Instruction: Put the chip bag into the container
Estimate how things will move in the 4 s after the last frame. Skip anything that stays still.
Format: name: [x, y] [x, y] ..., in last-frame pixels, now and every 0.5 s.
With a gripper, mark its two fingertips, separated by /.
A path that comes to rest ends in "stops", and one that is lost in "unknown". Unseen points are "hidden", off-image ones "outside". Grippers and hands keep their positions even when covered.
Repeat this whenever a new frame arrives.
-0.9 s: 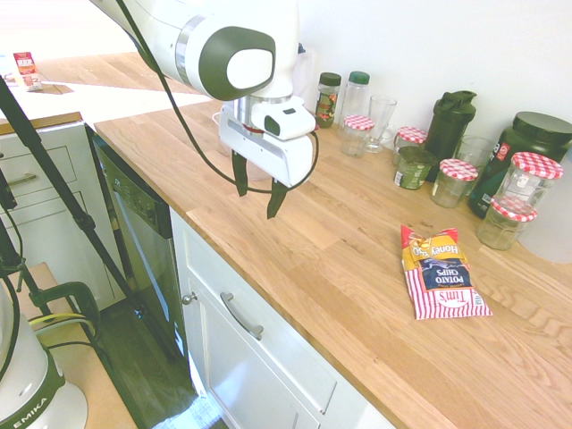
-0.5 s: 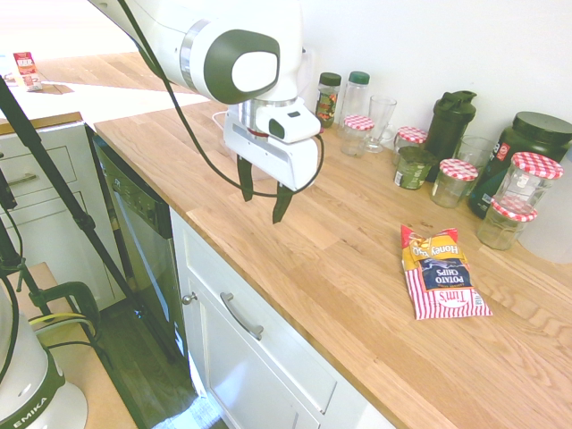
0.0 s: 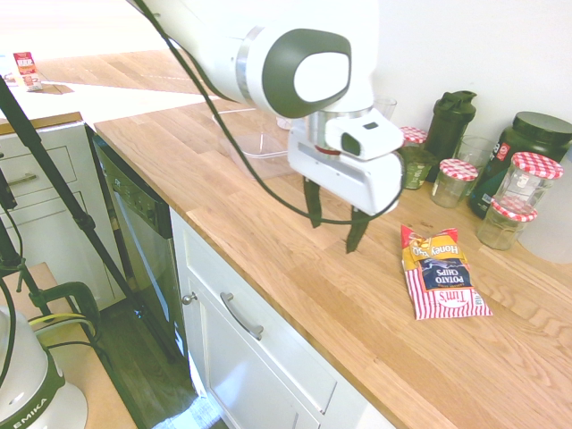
potato chip bag: [442, 274] [442, 274] [442, 274] [441, 274] [441, 274] [439, 269] [420, 247] [349, 193] [277, 139]
gripper: [350, 248]/[317, 224] [423, 244]/[383, 229] [431, 238]/[393, 228] [429, 245]/[391, 237] [429, 246]/[398, 241] [421, 246]/[410, 244] [409, 214]/[409, 214] [326, 118]/[326, 118] [253, 94]/[253, 94]

